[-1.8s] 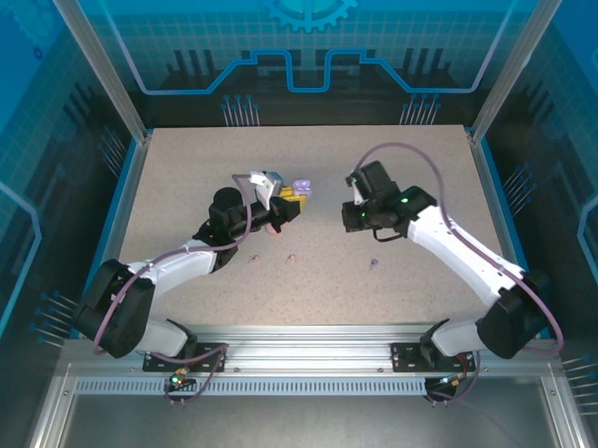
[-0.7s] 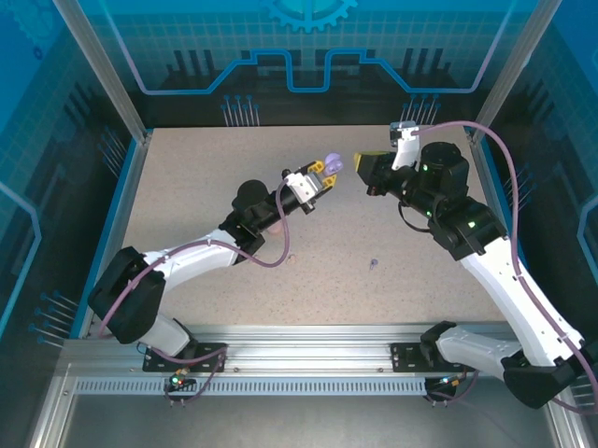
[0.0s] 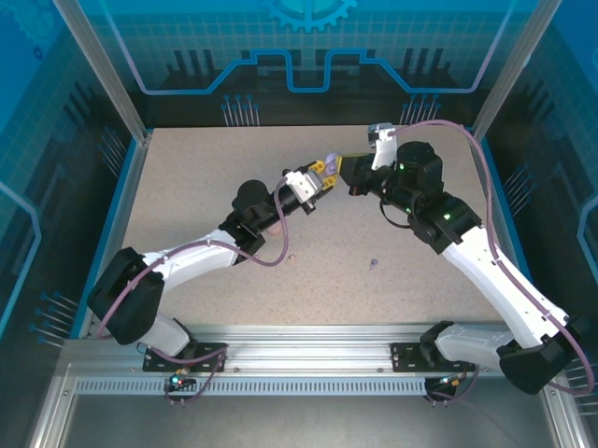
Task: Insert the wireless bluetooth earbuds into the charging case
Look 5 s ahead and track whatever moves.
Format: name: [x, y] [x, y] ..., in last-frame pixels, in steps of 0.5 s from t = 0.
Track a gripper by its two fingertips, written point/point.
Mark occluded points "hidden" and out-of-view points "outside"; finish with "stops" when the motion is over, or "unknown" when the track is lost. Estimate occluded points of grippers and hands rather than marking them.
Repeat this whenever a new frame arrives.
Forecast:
purple charging case: [332, 165] [332, 165] [333, 166] [333, 167] [333, 167] [333, 166] [327, 169] [316, 176] [312, 181] stops
purple earbud: hidden hidden hidden hidden hidden hidden [325, 173] [314, 180] [310, 184] stops
robot's left gripper: [330, 167]/[335, 174] [330, 167]/[335, 174] [331, 169]/[336, 176] [332, 170]/[336, 177] [331, 171]/[336, 178] [331, 169]/[336, 176] [326, 174]/[331, 181] [312, 181]/[317, 187] [309, 186]/[314, 192] stops
robot's right gripper: [341, 159]/[343, 158] [340, 159]/[342, 159] [339, 161]/[340, 161] [337, 167]/[337, 167] [328, 172]/[340, 167] [334, 161]/[356, 157] [366, 176]/[391, 182] [371, 242]/[392, 250] [367, 259]/[384, 265] stops

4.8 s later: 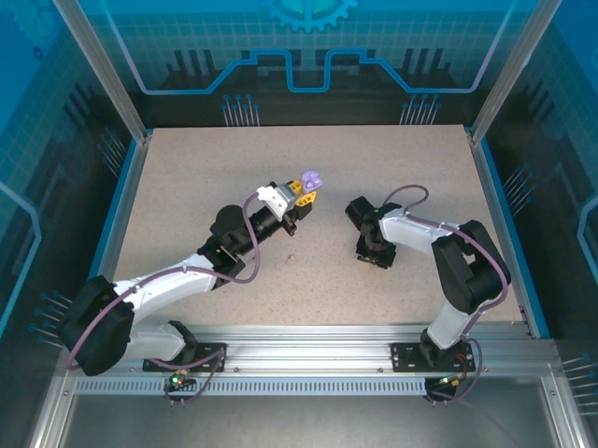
purple charging case: [311, 181] [311, 181] [311, 181] [312, 181] [314, 180] [315, 180] [315, 180] [315, 181] [316, 183] [319, 183] [324, 178]
purple earbud: [309, 185] [309, 185] [309, 185] [310, 184] [311, 183] [312, 183] [312, 183] [312, 184] [314, 186] [317, 186] [322, 181]
purple earbud: [374, 263] [374, 263] [374, 263] [370, 264] [366, 264] [363, 264] [362, 264] [362, 263] hidden hidden hidden
robot's left gripper: [309, 186]/[314, 192] [309, 186]/[314, 192] [309, 186]/[314, 192] [309, 186]/[314, 192] [310, 185]/[315, 191] [312, 185]/[317, 191] [312, 185]/[317, 191] [313, 186]/[318, 192] [314, 187]/[319, 194] [316, 190]/[321, 196] [327, 170]/[332, 177]
robot's right gripper: [370, 260]/[380, 263] [371, 263]/[380, 266] [372, 262]/[378, 265] [373, 262]/[376, 263] [365, 261]/[368, 261] [358, 263]/[364, 262] [358, 262]/[365, 262] [359, 262]/[363, 262] [356, 249]/[358, 249] [368, 192]/[370, 192] [371, 147]/[374, 146]

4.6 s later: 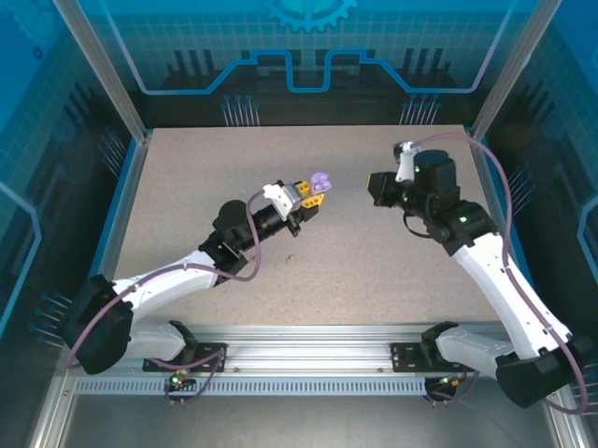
purple charging case: [320, 183] [325, 177] [330, 170] [334, 166] [335, 167] [337, 168] [336, 167] [337, 175] [336, 183] [340, 190] [345, 189]
purple earbud: [318, 186] [323, 180] [328, 174] [332, 169] [334, 171] [334, 172] [334, 171] [334, 179] [334, 186] hidden hidden
purple earbud: hidden hidden hidden [341, 167] [341, 169] hidden hidden [343, 177] [341, 184] hidden hidden
robot's left gripper: [317, 187]/[322, 194] [329, 170]/[334, 177] [332, 169]/[337, 176] [333, 170]/[338, 177] [335, 171]/[339, 178] [335, 172]/[340, 179] [335, 172]/[340, 179] [334, 181]/[338, 188] [333, 187]/[337, 194] [337, 194]/[342, 201] [346, 200]/[351, 203]
robot's right gripper: [371, 179]/[374, 179] [369, 145]/[371, 144] [353, 156]/[355, 156] [345, 158]/[347, 158] [345, 162]/[347, 161] [344, 166]/[345, 165] [341, 164]/[354, 160] [351, 138]/[370, 137] [333, 162]/[351, 164] [348, 181]/[367, 183] [370, 202]/[391, 208]

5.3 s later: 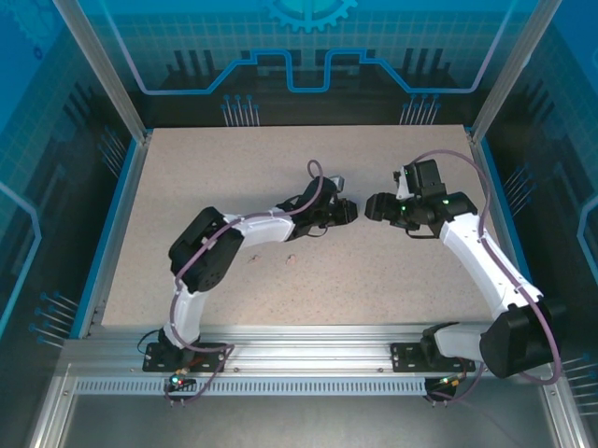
pink charging case: hidden hidden hidden [274, 226] [274, 226] [274, 226] [274, 226] [274, 226] [279, 225] [302, 223] [312, 224]
robot's left gripper: [350, 213]/[355, 212] [354, 224]/[359, 222] [341, 227]/[361, 221] [309, 199]/[335, 197] [232, 187]/[269, 183] [190, 189]/[225, 176] [182, 201]/[209, 180] [180, 204]/[205, 182] [187, 207]/[211, 185] [207, 208]/[231, 187] [239, 215]/[261, 194]
robot's right gripper: [370, 210]/[391, 216] [370, 209]/[392, 215] [368, 207]/[399, 214] [381, 203]/[413, 212] [379, 195]/[411, 205] [312, 201]/[345, 203] [268, 214]/[297, 214] [264, 227]/[289, 226] [269, 229]/[284, 227] [290, 228]/[304, 227] [306, 223]/[321, 226]

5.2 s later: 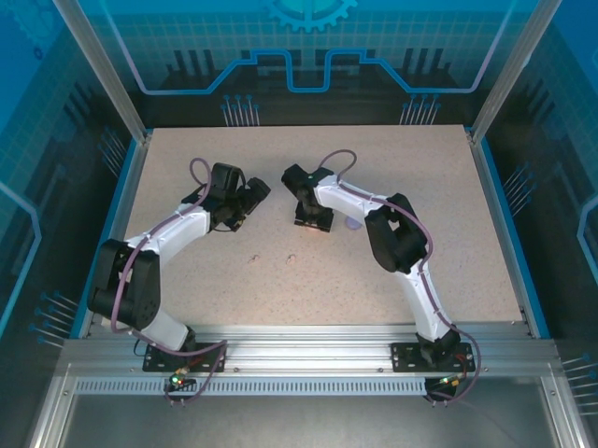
pink charging case: [312, 225] [312, 226] [312, 224] [313, 220] [310, 212] [307, 203] [306, 203] [310, 206] [311, 214] [312, 223] [312, 229]
robot's left gripper: [244, 216]/[264, 193] [249, 210]/[268, 187] [251, 208]/[269, 185] [256, 224]/[273, 203] [276, 214]/[291, 199] [287, 221]/[300, 211] [294, 217]/[305, 208] [293, 218]/[305, 209] [273, 217]/[288, 204] [265, 214]/[280, 199] [267, 213]/[281, 197]
robot's right gripper: [307, 224]/[322, 228] [303, 223]/[322, 229] [307, 224]/[321, 228] [307, 220]/[320, 224] [307, 203]/[317, 211] [301, 199]/[311, 209] [300, 197]/[310, 207] [303, 202]/[313, 211] [308, 209]/[321, 214] [301, 225]/[316, 226] [300, 230]/[324, 229]

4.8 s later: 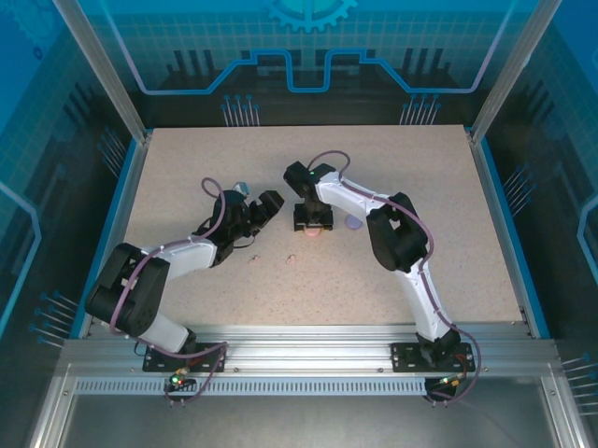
robot's right gripper: [303, 230]/[321, 230] [301, 213]/[327, 216] [309, 218]/[332, 232] [304, 222]/[324, 236] [305, 227]/[317, 236] [301, 227]/[314, 229] [300, 228]/[319, 229] [299, 224]/[319, 234] stops

